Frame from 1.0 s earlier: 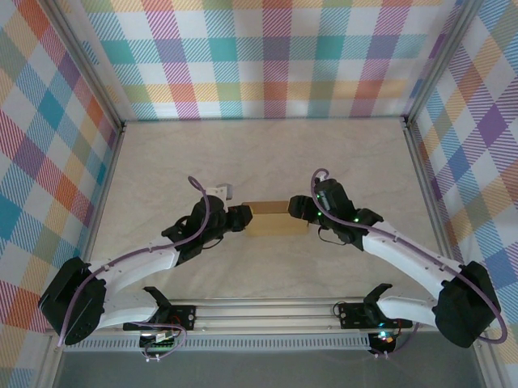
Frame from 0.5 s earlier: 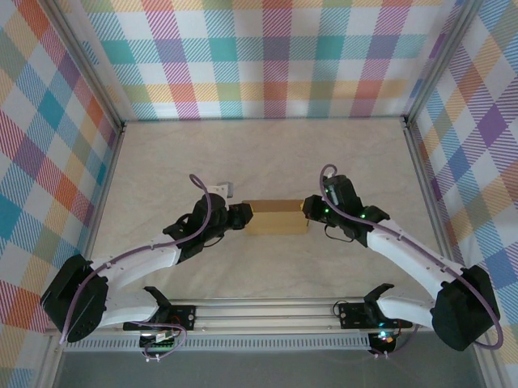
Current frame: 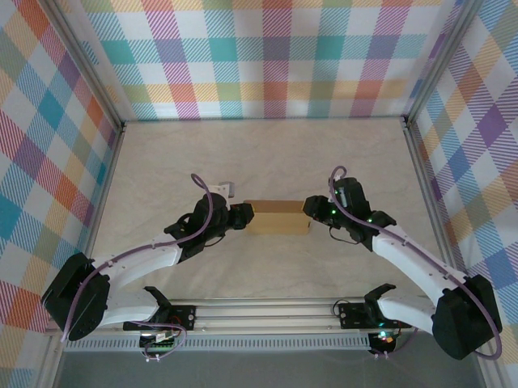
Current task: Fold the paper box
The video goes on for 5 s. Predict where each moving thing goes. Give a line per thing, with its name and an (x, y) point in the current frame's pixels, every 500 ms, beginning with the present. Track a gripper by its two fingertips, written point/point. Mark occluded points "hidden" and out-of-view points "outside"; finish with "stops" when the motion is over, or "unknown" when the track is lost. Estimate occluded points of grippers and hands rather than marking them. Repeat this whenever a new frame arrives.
robot's left gripper: (245, 211)/(252, 210) (247, 210)/(253, 209) (248, 209)/(254, 208) (247, 209)/(254, 208) (248, 209)/(254, 208) (250, 209)/(259, 208) (247, 212)/(264, 211) (243, 210)/(253, 208) (249, 207)/(250, 207) (238, 208)/(253, 205) (221, 196)/(242, 188)
robot's right gripper: (304, 206)/(311, 209) (307, 208)/(314, 213) (309, 205)/(316, 212) (313, 208)/(313, 208) (312, 205)/(316, 208) (310, 199)/(319, 206) (311, 200)/(317, 205) (311, 200)/(317, 205) (311, 201)/(317, 205) (308, 199)/(323, 209) (288, 191)/(305, 171)

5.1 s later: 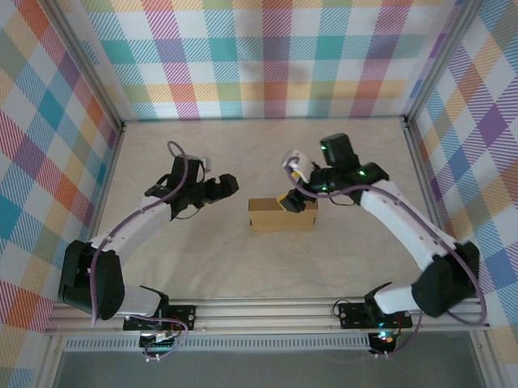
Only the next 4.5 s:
brown cardboard box: (282, 215) (282, 215) (279, 205) (269, 176) (269, 169) (270, 171) stops
robot's left gripper: (214, 195)/(235, 186) (203, 196)/(223, 185) (202, 198)/(221, 188) (201, 200)/(221, 190) (197, 200)/(217, 190) (197, 200)/(217, 190) (194, 201)/(215, 190) (166, 192)/(194, 188) (170, 192)/(198, 193) (167, 194)/(194, 193)
robot's right gripper: (280, 199)/(290, 175) (272, 219)/(271, 202) (274, 213)/(274, 202) (261, 179)/(262, 167) (259, 177)/(258, 166) (260, 182)/(262, 160) (261, 200)/(263, 172) (278, 200)/(292, 175) (338, 200)/(366, 196) (340, 191)/(366, 191)

